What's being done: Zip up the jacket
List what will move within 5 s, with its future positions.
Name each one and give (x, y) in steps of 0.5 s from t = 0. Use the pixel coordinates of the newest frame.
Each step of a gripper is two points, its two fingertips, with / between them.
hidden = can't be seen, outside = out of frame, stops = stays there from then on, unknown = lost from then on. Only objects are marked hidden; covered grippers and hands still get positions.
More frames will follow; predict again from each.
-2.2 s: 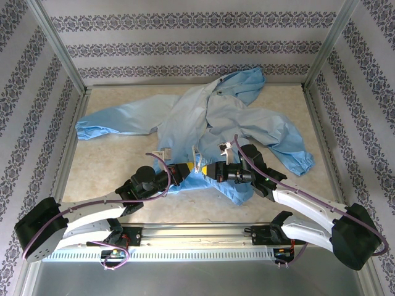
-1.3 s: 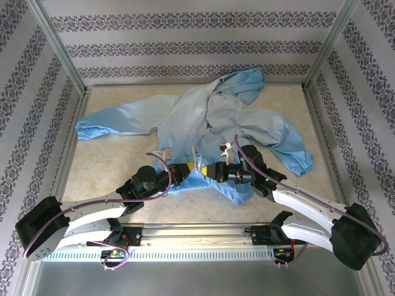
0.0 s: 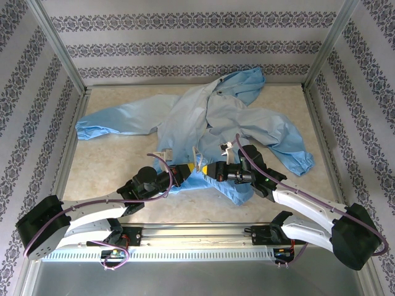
robot's left gripper: (192, 165)/(192, 165) (193, 165)/(193, 165) (192, 168)/(192, 168) (192, 172)/(192, 172) (192, 175)/(192, 175) (190, 174)/(190, 174) (191, 165)/(191, 165) stops

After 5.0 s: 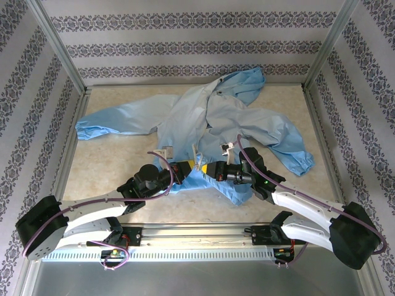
robot's left gripper: (192, 162)/(192, 162) (192, 162)/(192, 162) (192, 163)/(192, 163) (192, 164)/(192, 164) (193, 166)/(193, 166) (192, 167)/(192, 167) (194, 170)/(194, 170) (193, 173)/(193, 173) (188, 174)/(188, 174) (180, 181)/(180, 181) (180, 181)/(180, 181)
robot's right gripper: (203, 168)/(203, 168) (203, 168)/(203, 168) (203, 168)/(203, 168) (203, 167)/(203, 167) (204, 167)/(204, 167) (204, 167)/(204, 167) (204, 166)/(204, 167) (203, 168)/(203, 168) (202, 170)/(202, 170) (203, 195)/(207, 195) (199, 200)/(209, 197)

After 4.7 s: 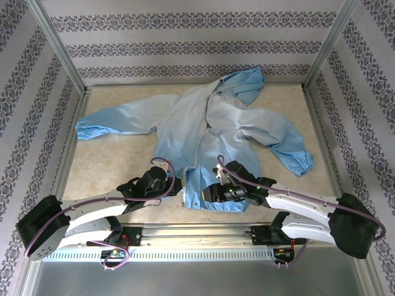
robot's left gripper: (182, 183)/(182, 183) (176, 184)/(176, 184) (170, 184)/(170, 184) (168, 187)/(168, 187) (168, 187)/(168, 187) (174, 178)/(174, 178) (196, 185)/(196, 185) (204, 187)/(204, 187) (207, 189)/(207, 189) (208, 189)/(208, 189) (207, 186)/(207, 186)
robot's right gripper: (203, 196)/(210, 195) (189, 202)/(201, 199) (185, 200)/(197, 199) (185, 203)/(197, 202) (192, 202)/(192, 202) (199, 179)/(200, 179) (204, 176)/(204, 176) (212, 184)/(213, 184) (210, 189)/(216, 189) (209, 191)/(217, 191) (210, 191)/(211, 191)

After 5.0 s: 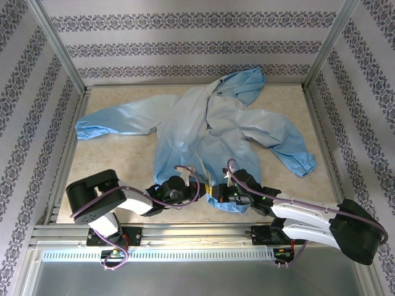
robot's left gripper: (207, 187)/(207, 187) (189, 171)/(189, 171) (182, 168)/(182, 168) (185, 166)/(185, 166) (185, 163)/(185, 163) (186, 164)/(186, 164) (187, 163)/(187, 163) (187, 163)/(187, 163) (187, 164)/(187, 164) stops
robot's right gripper: (211, 191)/(211, 191) (202, 180)/(202, 180) (191, 171)/(192, 171) (194, 166)/(194, 166) (193, 167)/(193, 167) (196, 164)/(196, 164) (196, 165)/(196, 165) (196, 165)/(196, 165) (197, 165)/(197, 165) (197, 166)/(197, 166) (196, 170)/(196, 170)

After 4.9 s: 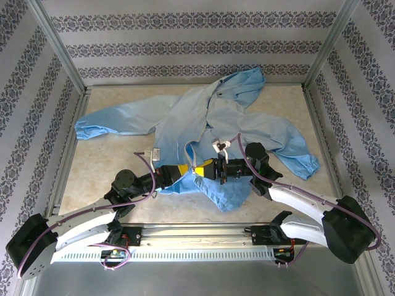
robot's left gripper: (187, 167)/(187, 167) (187, 168)/(187, 168) (189, 169)/(189, 169) (190, 170)/(190, 170) (190, 173)/(190, 173) (190, 177)/(190, 177) (187, 174)/(189, 175) (189, 171)/(190, 172) (192, 174)/(192, 174) (193, 178)/(193, 178) (192, 181)/(192, 181)

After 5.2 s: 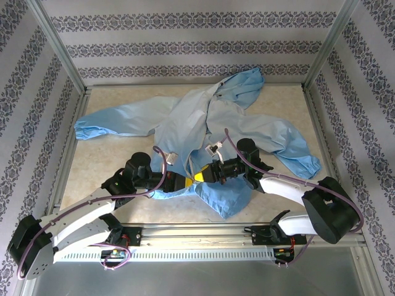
light blue hooded jacket: (207, 139) (206, 139) (206, 139) (206, 139) (205, 142) (204, 144) (202, 146) stops
robot's left gripper: (191, 183)/(191, 183) (187, 182)/(191, 183) (183, 180)/(187, 179) (188, 182)/(188, 182) (186, 186)/(186, 186) (178, 195)/(178, 195) (170, 201)/(170, 201) (169, 203)/(169, 203) (167, 203)/(167, 203) stops
robot's right gripper: (195, 177)/(195, 177) (194, 175)/(194, 175) (193, 174)/(193, 174) (193, 173)/(193, 173) (193, 174)/(193, 173) (198, 179)/(201, 171) (195, 197)/(197, 187) (176, 210)/(177, 197) (175, 200)/(176, 199) stops

